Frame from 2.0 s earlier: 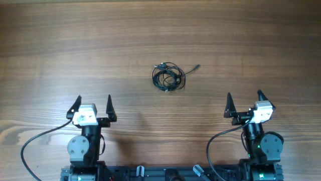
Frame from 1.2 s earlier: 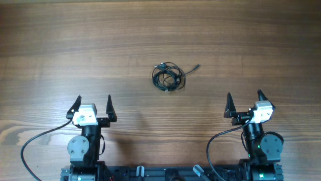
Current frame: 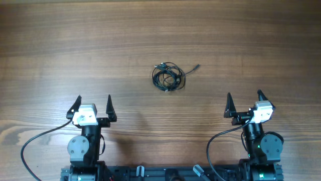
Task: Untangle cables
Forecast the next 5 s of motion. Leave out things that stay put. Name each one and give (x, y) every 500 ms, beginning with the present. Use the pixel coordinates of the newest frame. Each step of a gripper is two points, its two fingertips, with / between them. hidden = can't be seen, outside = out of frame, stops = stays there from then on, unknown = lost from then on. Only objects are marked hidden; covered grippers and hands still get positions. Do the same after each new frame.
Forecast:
robot's left gripper: (80, 97)/(108, 95) (78, 90)/(108, 91) (71, 66)/(102, 67) (115, 75)/(136, 87) (127, 84)/(142, 88) (124, 81)/(140, 67) (122, 76)/(138, 62) (126, 82)/(146, 70) (127, 81)/(146, 69) (126, 81)/(146, 69) (103, 90)/(115, 68)
robot's right gripper: (229, 93)/(257, 91) (229, 93)/(257, 91) (229, 93)/(257, 91) (229, 93)/(257, 91) (229, 93)/(257, 91) (229, 92)/(257, 89) (225, 99)/(249, 86) (204, 72)/(216, 51) (180, 66)/(202, 68) (174, 70)/(188, 75) (160, 75)/(174, 71)

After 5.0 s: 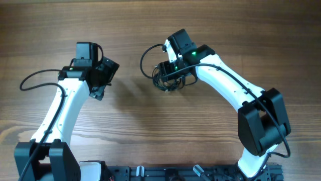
short thin black cable: (173, 76) (173, 76) (173, 76) (171, 76) (165, 72) (156, 58) (164, 38) (173, 28) (168, 29) (191, 34) (218, 35)
long thin black cable: (168, 77) (168, 77) (168, 77) (167, 77) (162, 78) (157, 78) (166, 65) (169, 53) (148, 57) (157, 65) (162, 69)
thicker black USB cable: (167, 78) (167, 78) (167, 78) (166, 78) (162, 79) (157, 79) (166, 67) (169, 55) (149, 59) (157, 65) (164, 70)
robot's right gripper: (160, 75)/(174, 71) (157, 77)/(167, 73) (161, 78)/(167, 77) (165, 80)/(166, 79) (161, 63)/(161, 63) (160, 36)/(161, 36) outside outside outside outside outside

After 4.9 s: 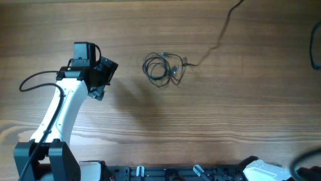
short thin black cable: (220, 35) (210, 35) (200, 34) (193, 33) (196, 32) (206, 25) (176, 23) (129, 27) (104, 32) (69, 14) (106, 13)
thicker black USB cable: (164, 69) (168, 72) (172, 74) (174, 75) (174, 75) (174, 75) (174, 73) stops
robot's left gripper: (103, 90)/(113, 68) (108, 82)/(122, 63) (167, 50)/(182, 55) (193, 38)/(211, 52) (205, 47)/(209, 50) (208, 44)/(208, 44) outside outside outside outside outside
robot's right gripper: outside outside outside outside outside outside (305, 5)/outside (254, 16)/(284, 39) (239, 17)/(268, 38) (222, 15)/(250, 34) (214, 20)/(242, 37)

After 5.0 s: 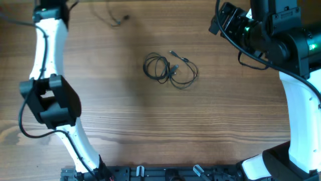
short thin black cable: (106, 13) (50, 26) (48, 27) stops
long thin black cable: (162, 69) (162, 69) (162, 69) (162, 69) (162, 69) (162, 69) (162, 69) (162, 69) (162, 69) (172, 48) (185, 53)
thicker black USB cable: (174, 72) (174, 72) (174, 72) (174, 72) (174, 72) (174, 72) (174, 72) (174, 72) (174, 72) (170, 66) (171, 81)
robot's left gripper: outside (8, 18)/(25, 0) (73, 35)/(90, 21) (65, 38)/(78, 23) (76, 28)/(86, 22) (48, 40)/(65, 23) (138, 62)/(157, 57) (152, 59)/(163, 58) (160, 65)/(161, 65) (175, 27)/(175, 27) outside
robot's right gripper: (214, 20)/(242, 37) (214, 26)/(243, 41) (201, 31)/(229, 44) (194, 31)/(221, 45) (194, 31)/(221, 45) (194, 34)/(222, 47) (197, 41)/(226, 48) (199, 40)/(228, 47) (198, 40)/(227, 46) (195, 43)/(222, 49) (185, 43)/(211, 49)

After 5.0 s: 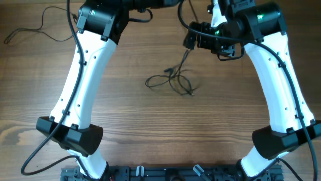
long thin black cable: (185, 53) (177, 43) (161, 35) (152, 27) (152, 19) (153, 11) (127, 44) (106, 84) (105, 87) stops
thicker black USB cable: (171, 81) (172, 84) (168, 82) (167, 76) (171, 65) (174, 54) (168, 63) (159, 76) stops
robot's left gripper: outside outside outside outside outside outside outside (36, 19)/(40, 10) (67, 60)/(79, 44) (83, 79)/(102, 62) (88, 106)/(98, 91)
robot's right gripper: (185, 43)/(211, 49) (187, 41)/(214, 47) (190, 44)/(218, 50) (164, 50)/(192, 50) (147, 57)/(170, 56) (185, 44)/(209, 47) (198, 46)/(222, 51) (171, 53)/(193, 55) stops

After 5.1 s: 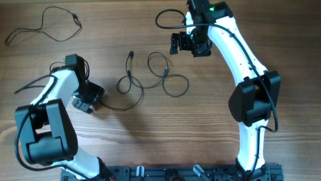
long thin black cable: (104, 87) (103, 85) (100, 49) (118, 68) (117, 69) (117, 69) (116, 62) (112, 45) (109, 28) (88, 32) (54, 51)
robot's left gripper: (92, 110)/(100, 98) (103, 101)/(103, 101) (80, 29)/(80, 29) (81, 20)/(85, 12) (122, 55)/(128, 33) (119, 53)/(122, 42) (121, 50)/(122, 48) outside outside outside (9, 8)/(9, 8)
robot's right gripper: (171, 52)/(194, 55) (171, 53)/(194, 55) (171, 54)/(194, 56) (171, 54)/(193, 56) (169, 56)/(191, 59) (167, 56)/(189, 59) (165, 58)/(188, 60) (159, 57)/(181, 57) (157, 59)/(179, 59) stops

